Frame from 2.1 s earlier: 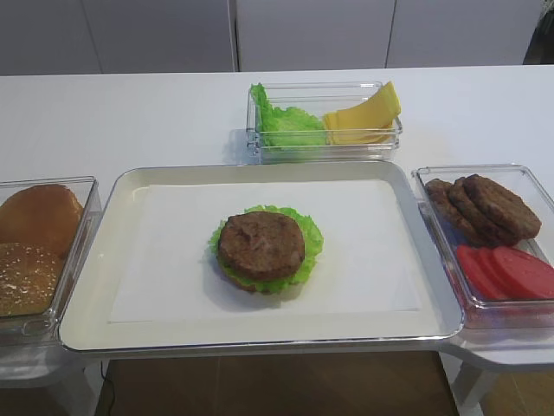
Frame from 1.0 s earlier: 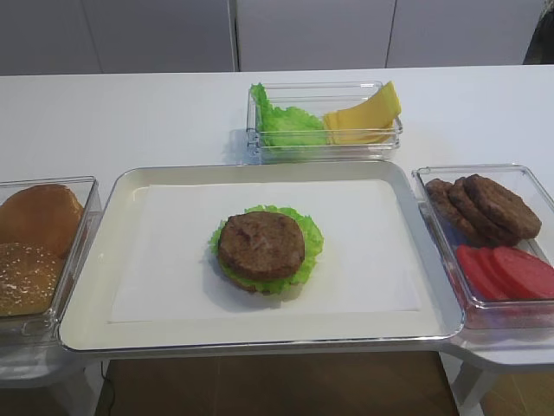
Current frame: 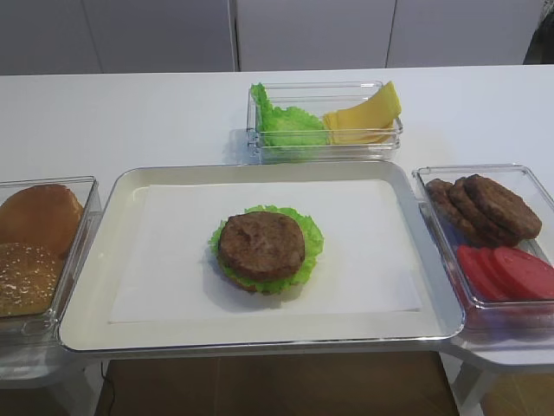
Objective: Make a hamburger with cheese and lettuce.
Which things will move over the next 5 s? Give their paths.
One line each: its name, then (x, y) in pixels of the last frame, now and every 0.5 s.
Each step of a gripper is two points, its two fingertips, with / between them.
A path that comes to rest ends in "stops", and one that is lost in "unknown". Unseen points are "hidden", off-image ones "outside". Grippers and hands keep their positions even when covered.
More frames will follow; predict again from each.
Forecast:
yellow cheese slice: (369, 114) (369, 114) (369, 114) (369, 114) (369, 114) (369, 114) (369, 114) (373, 108) (387, 81) (396, 50) (379, 66)
robot's right gripper: outside outside (470, 29)/(500, 39) (399, 55)/(420, 65) (380, 79)/(398, 89) (382, 83)/(393, 89) (384, 85)/(386, 86) (384, 77)/(386, 78) (388, 42)/(390, 43) outside outside

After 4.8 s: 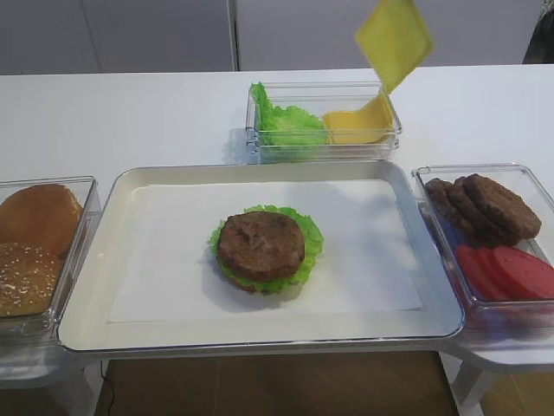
yellow cheese slice: (394, 41) (357, 103) (306, 160) (251, 207) (240, 241) (247, 255) (255, 244) (261, 239) stops
robot's right gripper: outside (358, 27)/(361, 28) (276, 98)/(280, 99) (215, 152)/(219, 153) (226, 184)/(230, 183) (245, 195)/(248, 194) (258, 190)/(260, 189) (262, 189)/(265, 187) (263, 198)/(266, 197) (264, 201)/(272, 196) (260, 179)/(300, 156)

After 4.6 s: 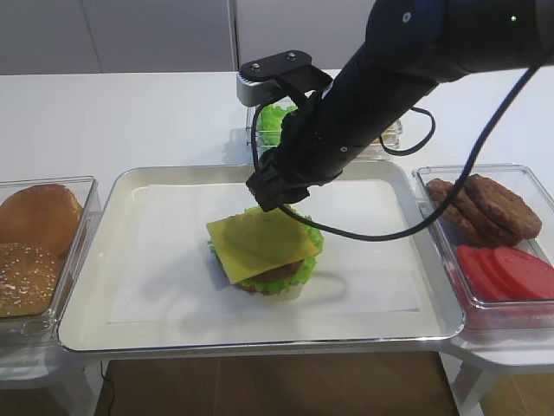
robot's right gripper: (258, 205)/(279, 191) (279, 184)/(321, 160) (417, 136)/(462, 129) outside outside outside outside stops

